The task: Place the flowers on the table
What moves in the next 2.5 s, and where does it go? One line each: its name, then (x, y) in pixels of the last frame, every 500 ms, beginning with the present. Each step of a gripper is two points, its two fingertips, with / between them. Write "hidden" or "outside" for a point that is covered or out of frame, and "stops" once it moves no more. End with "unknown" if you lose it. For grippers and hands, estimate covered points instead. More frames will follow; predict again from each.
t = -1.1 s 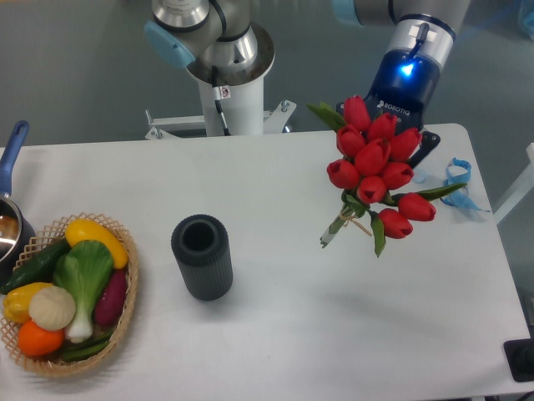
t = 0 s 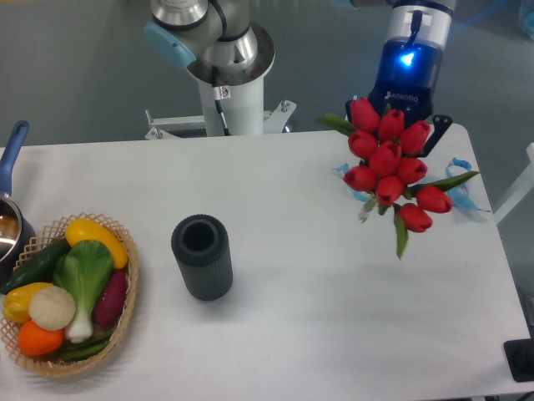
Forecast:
red tulip bouquet: (393, 170) (379, 213) (364, 256) (352, 291) (348, 297) (345, 302)
robot gripper: (383, 165)/(399, 168) (372, 204)/(387, 209) (360, 244)/(375, 251) (350, 272)/(368, 283) (343, 260)/(381, 280) (338, 251)/(391, 278)

